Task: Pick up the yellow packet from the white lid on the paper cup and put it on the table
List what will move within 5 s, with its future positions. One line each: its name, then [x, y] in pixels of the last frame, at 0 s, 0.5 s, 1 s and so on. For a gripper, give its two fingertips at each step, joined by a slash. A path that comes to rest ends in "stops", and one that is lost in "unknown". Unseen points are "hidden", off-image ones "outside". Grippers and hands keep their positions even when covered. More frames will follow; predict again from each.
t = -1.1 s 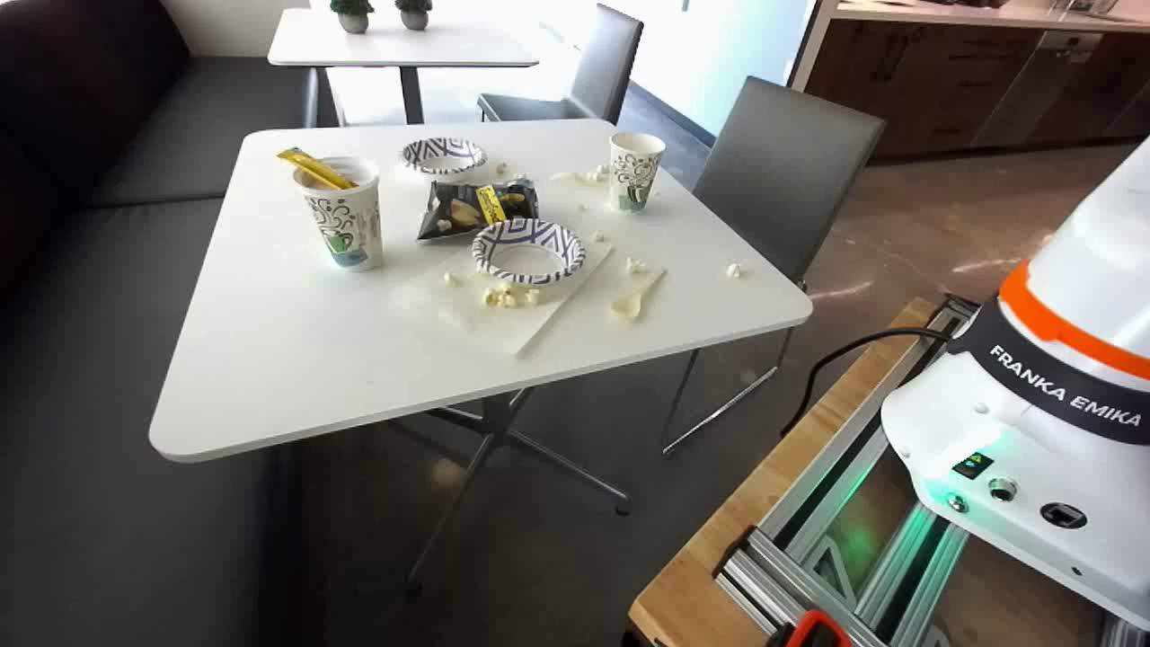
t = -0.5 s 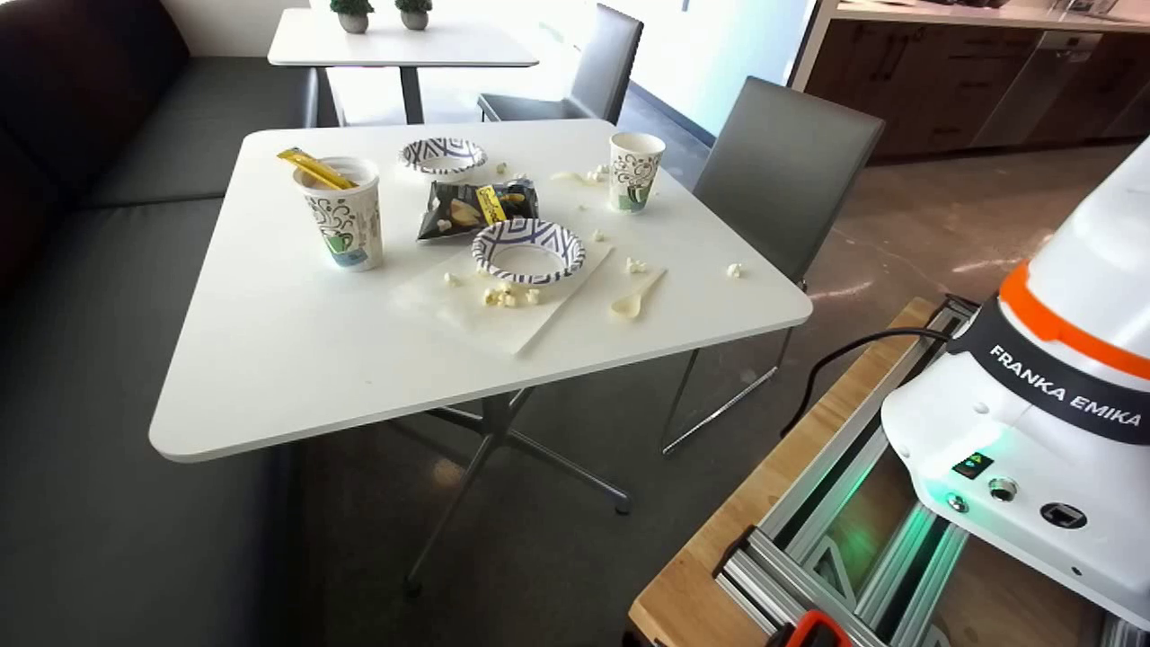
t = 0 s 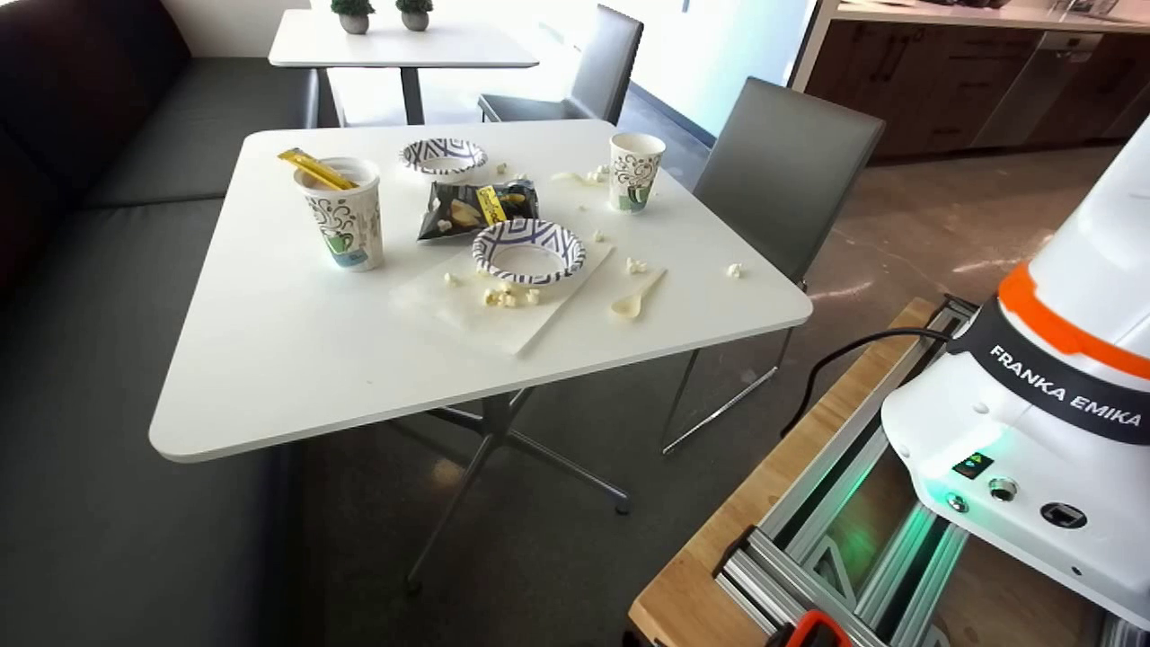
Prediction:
gripper: outside outside outside/[295, 5] [304, 2]/[241, 54] [330, 4]/[259, 49] [355, 87]/[291, 123] [325, 138]/[283, 162] [330, 160]/[304, 177] [334, 180]/[304, 200] [336, 192]/[314, 208] [327, 194]/[317, 201]

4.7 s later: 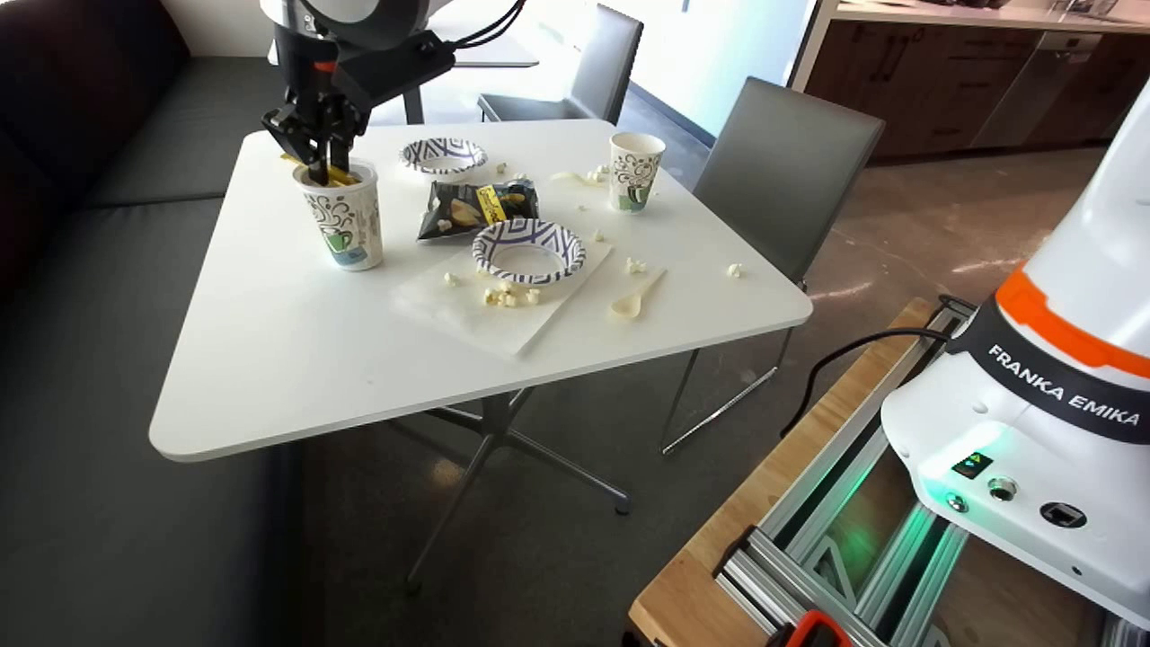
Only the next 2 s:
yellow packet: [322, 171] [310, 150] [299, 129] [332, 86] [370, 52]
gripper: [334, 193]/[314, 207] [320, 193]/[318, 194] [307, 178]/[306, 179] [323, 94]/[321, 95] [391, 66]/[389, 66]

